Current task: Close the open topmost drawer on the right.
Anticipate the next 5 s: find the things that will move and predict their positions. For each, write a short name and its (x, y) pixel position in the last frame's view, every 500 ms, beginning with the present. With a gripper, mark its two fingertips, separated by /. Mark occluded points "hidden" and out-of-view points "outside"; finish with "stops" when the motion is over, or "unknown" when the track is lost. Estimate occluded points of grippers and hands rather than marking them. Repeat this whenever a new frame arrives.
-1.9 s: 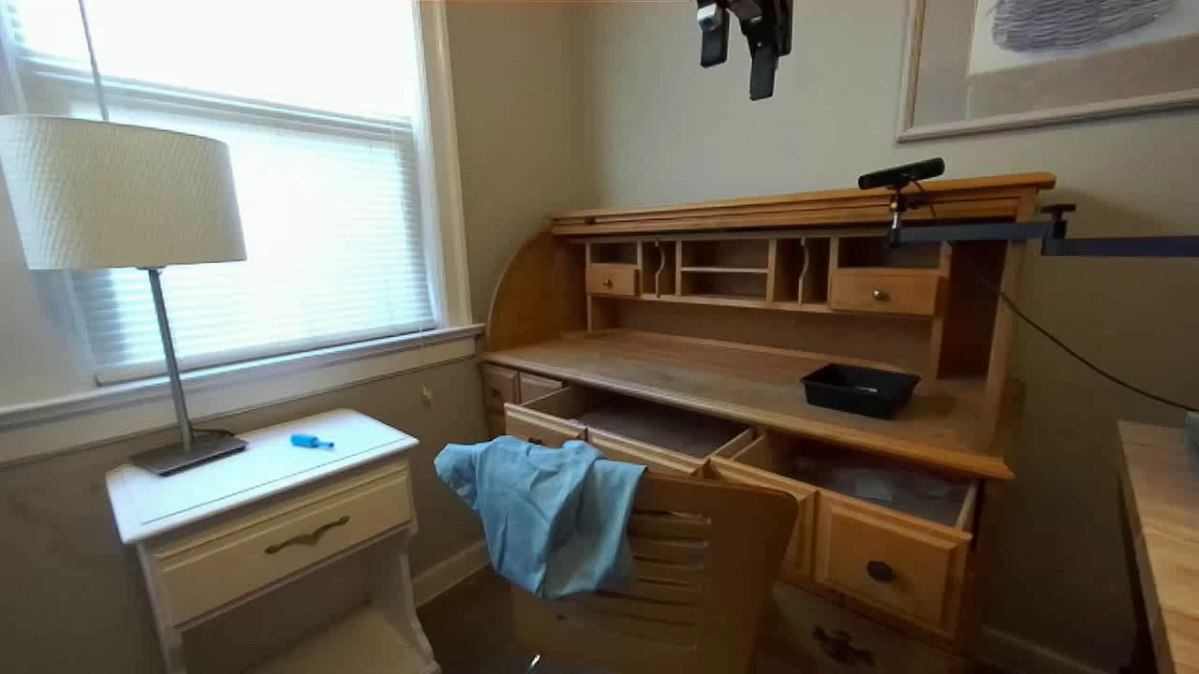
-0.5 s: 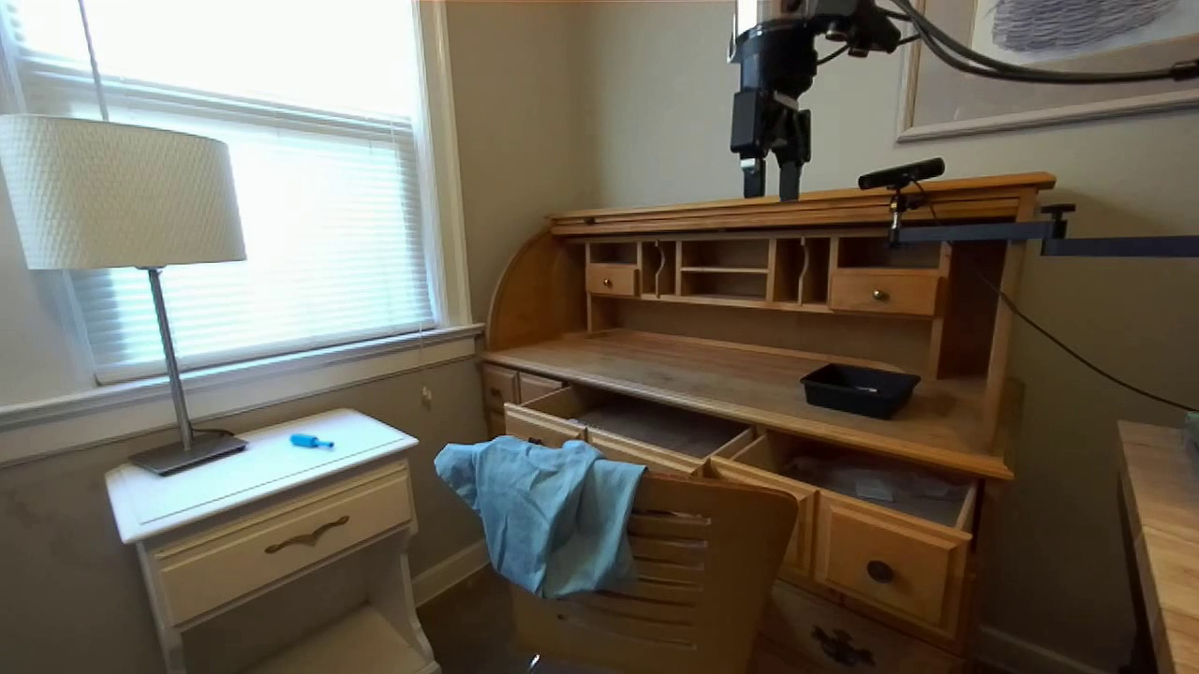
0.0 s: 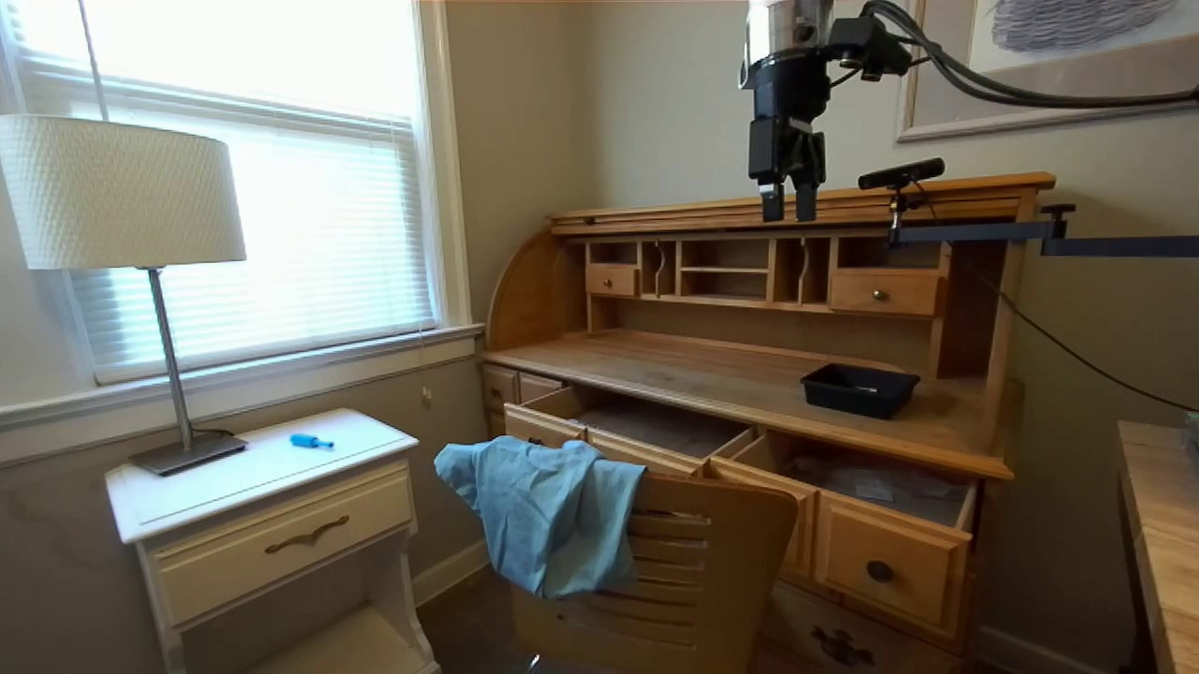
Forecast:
gripper: (805, 220)/(774, 221) (800, 258)/(768, 262) (826, 358)/(799, 374) (857, 417)/(828, 439) (846, 456)/(813, 483) (843, 460)/(812, 490) (832, 479)/(806, 514) (841, 476)/(815, 508) (822, 483)/(798, 515) (839, 485)/(813, 516) (849, 488)/(822, 513)

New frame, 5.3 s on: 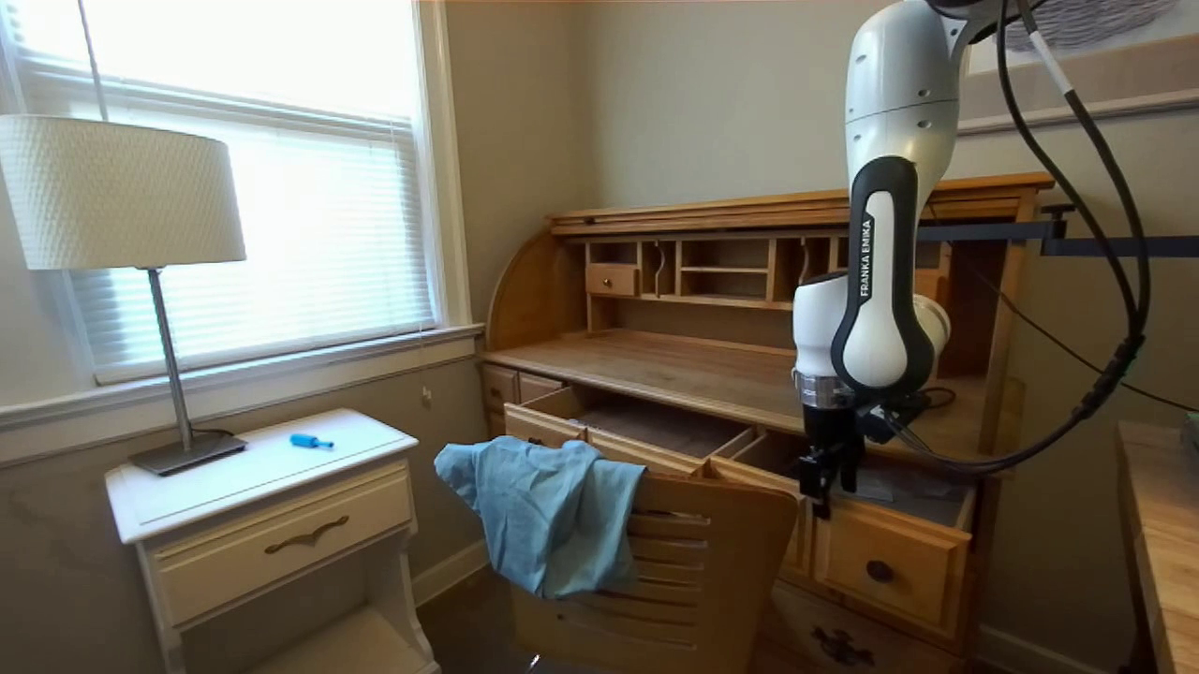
wooden drawer with dark knobs: (847, 522) (847, 522) (852, 516) (860, 507) (862, 504) (864, 501) (865, 500) stops
gripper: (847, 491)/(821, 514) (826, 505)/(817, 518) (819, 513)/(816, 518) (842, 491)/(838, 496) (842, 490)/(839, 495) (857, 460)/(850, 470) (836, 430)/(836, 430) (824, 458)/(824, 458) (853, 499)/(853, 500) (854, 493)/(854, 493) (856, 481)/(855, 482)

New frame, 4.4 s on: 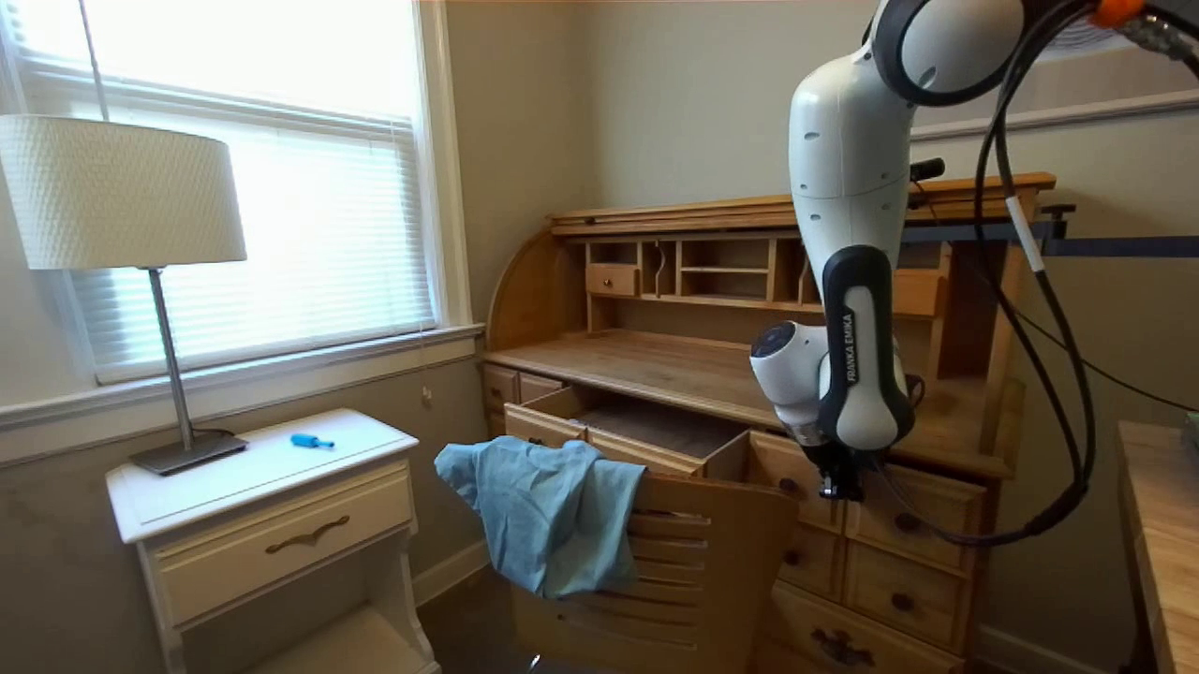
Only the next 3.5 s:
gripper: (854, 496)/(854, 497) (855, 481)/(855, 482) (854, 478)/(854, 478) (819, 445)/(818, 445) (783, 407)/(783, 407) (757, 386)/(757, 387) (807, 361)/(807, 362) (818, 309)/(818, 309)

